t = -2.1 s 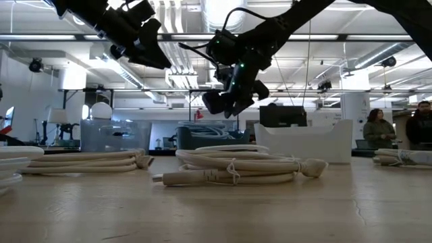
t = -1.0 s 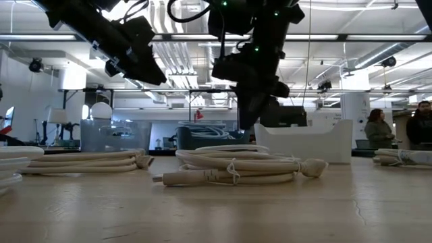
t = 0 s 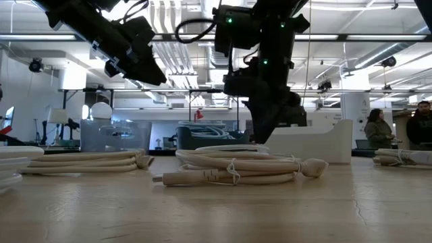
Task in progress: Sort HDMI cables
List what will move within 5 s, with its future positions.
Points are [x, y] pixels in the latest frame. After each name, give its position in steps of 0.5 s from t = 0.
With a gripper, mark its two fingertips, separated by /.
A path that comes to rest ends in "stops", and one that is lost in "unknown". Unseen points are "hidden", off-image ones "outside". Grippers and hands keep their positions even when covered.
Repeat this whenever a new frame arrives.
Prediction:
thin white coiled cable: [233, 153] [233, 153] [233, 153] [233, 153] [233, 153] [236, 154] [238, 154] [239, 154] [223, 127] [256, 119] [302, 117]
robot's right gripper: [259, 143]/[260, 142] [255, 136]/[256, 136] [239, 130]/[239, 129] [240, 132]/[240, 132] [248, 134]/[247, 136] [263, 155]/[259, 154] [279, 172]/[269, 169] [273, 175]/[270, 174] [225, 133]/[224, 133] [252, 89]/[252, 88] [292, 114]/[293, 113]

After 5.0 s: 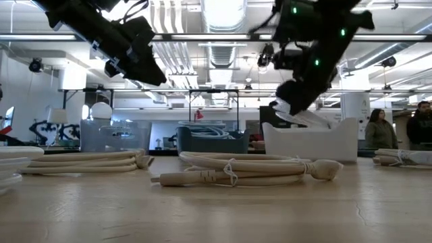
thin white coiled cable: [302, 117] [307, 131] [306, 139] stops
cream coiled HDMI cable: [84, 162] [84, 162] [84, 162] [84, 162] [84, 162] [84, 162] [83, 162] [82, 162] [93, 152] [118, 121] [129, 86]
robot's left gripper: [159, 83]/[165, 80] [160, 81]/[166, 78] [160, 81]/[166, 78] [165, 80]/[169, 76] [141, 108]/[136, 104] [127, 154]/[118, 154] [134, 142]/[124, 143] [131, 160]/[119, 164] [123, 169]/[120, 170] [147, 121]/[145, 122] [143, 67]/[143, 68]
robot's right gripper: [292, 114]/[293, 113] [294, 125]/[296, 123] [284, 120]/[290, 116] [258, 101]/[265, 100] [260, 105]/[265, 105] stops

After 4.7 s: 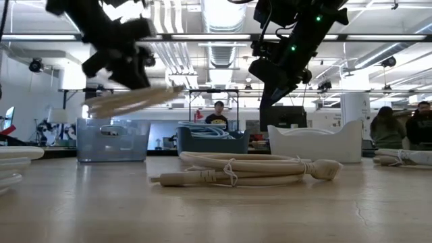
cream coiled HDMI cable: [131, 101] [127, 76] [117, 95] [101, 111] [89, 122] [86, 119] [86, 127] [86, 134] [86, 142] stops
translucent blue-grey bin: [113, 140] [113, 140] [113, 140] [101, 140] [91, 140] [91, 140] [87, 140] [83, 140] [78, 140] stops
robot's left gripper: [152, 93]/[151, 94] [134, 62]/[134, 64] [115, 81]/[116, 83] [96, 107]/[97, 109] [92, 110]/[93, 112] [88, 110]/[89, 112] [86, 121]/[86, 124] [88, 117]/[87, 124] [106, 103]/[106, 108] [155, 85]/[155, 86] [163, 96]/[164, 97]
robot's right gripper: [262, 108]/[264, 107] [262, 108]/[264, 107] [262, 108]/[264, 107] [262, 108]/[264, 107] [262, 108]/[264, 107] [262, 108]/[264, 107] [262, 108]/[264, 107] [261, 107]/[264, 107] [246, 93]/[247, 93] [236, 103]/[237, 106] [255, 156]/[258, 157]

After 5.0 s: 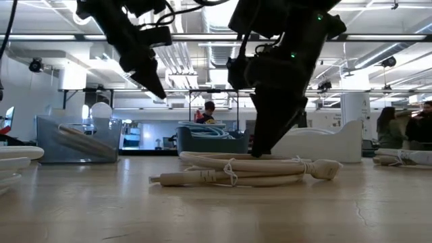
cream coiled HDMI cable: [245, 169] [250, 169] [238, 150] [205, 121] [198, 114] [195, 111] [185, 104] [181, 109] [157, 96] [128, 76] [85, 85]
robot's left gripper: [163, 96]/[164, 97] [162, 103]/[163, 104] [174, 96]/[174, 93] [182, 83]/[183, 77] [179, 91]/[180, 84] [181, 86]/[182, 79] [182, 88]/[182, 80] [181, 89]/[181, 89] [178, 74]/[178, 73] [131, 59]/[132, 59] [94, 70]/[96, 70]
robot's right gripper: [255, 156]/[258, 157] [261, 185]/[264, 183] [241, 138]/[241, 138] [211, 102]/[212, 101] [205, 95]/[206, 94] [202, 93]/[204, 92] [197, 83]/[198, 82] [195, 84]/[199, 82] [204, 53]/[210, 51] [247, 38]/[251, 39] [246, 42]/[249, 41]

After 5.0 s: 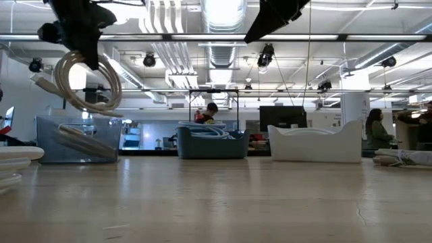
cream coiled HDMI cable: [86, 84] [82, 108] [79, 119] [78, 123] [78, 125] [81, 132] stops
cream coiled HDMI cable with label: [408, 158] [408, 158] [408, 158] [408, 158] [408, 158] [408, 158] [408, 158] [408, 158] [405, 157] [402, 157] [367, 136]
robot's left gripper: [95, 69]/[96, 69] [88, 89]/[91, 89] [76, 103]/[84, 102] [67, 101]/[75, 102] [62, 98]/[70, 100] [102, 74]/[109, 74] [160, 51]/[164, 47] [178, 51]/[181, 50] [186, 58]/[189, 57] stops
robot's right gripper: [246, 42]/[249, 41] [241, 34]/[243, 32] [237, 32]/[239, 29] [235, 35]/[237, 32] [229, 33]/[231, 33] [245, 60]/[249, 62] [333, 115]/[344, 114] [397, 147]/[411, 143] [425, 169]/outside [418, 169]/[421, 164] [379, 135]/[380, 135]

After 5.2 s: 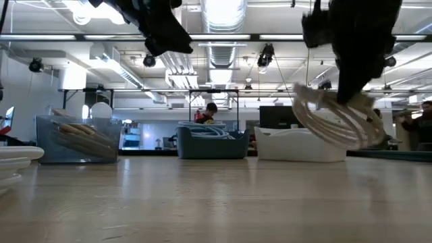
cream coiled HDMI cable: [84, 144] [84, 144] [84, 144] [84, 144] [84, 144] [84, 144] [84, 144] [84, 144] [84, 144] [84, 144] [93, 146]
cream coiled HDMI cable: [81, 133] [81, 133] [81, 133] [81, 133] [81, 133] [81, 133] [81, 133] [81, 133] [81, 133] [81, 133] [90, 136]
cream coiled HDMI cable with label: [338, 117] [289, 71] [278, 54] [277, 56] [269, 51] [249, 32] [236, 37] [207, 70] [139, 65] [101, 82] [92, 104]
translucent blue-grey bin: [78, 140] [78, 140] [78, 140] [78, 140] [78, 140] [78, 140] [78, 140] [78, 140] [78, 140] [78, 140] [87, 140]
robot's left gripper: [191, 52]/[190, 43] [213, 28]/[202, 24] [246, 30]/[237, 29] [230, 7]/[218, 2] [244, 17]/[234, 17] [247, 16]/[237, 16] [242, 19]/[241, 19] [216, 65]/[216, 65] [148, 63]/[148, 63] [113, 81]/[113, 80] [92, 108]/[94, 108]
robot's right gripper: [343, 105]/[343, 107] [317, 59]/[312, 63] [303, 39]/[298, 44] [304, 41]/[300, 47] [295, 30]/[291, 36] [279, 6]/[274, 12] [274, 7]/[266, 16] [275, 30]/[266, 39] [277, 35]/[268, 43] [272, 34]/[261, 38] [256, 54]/[249, 54]

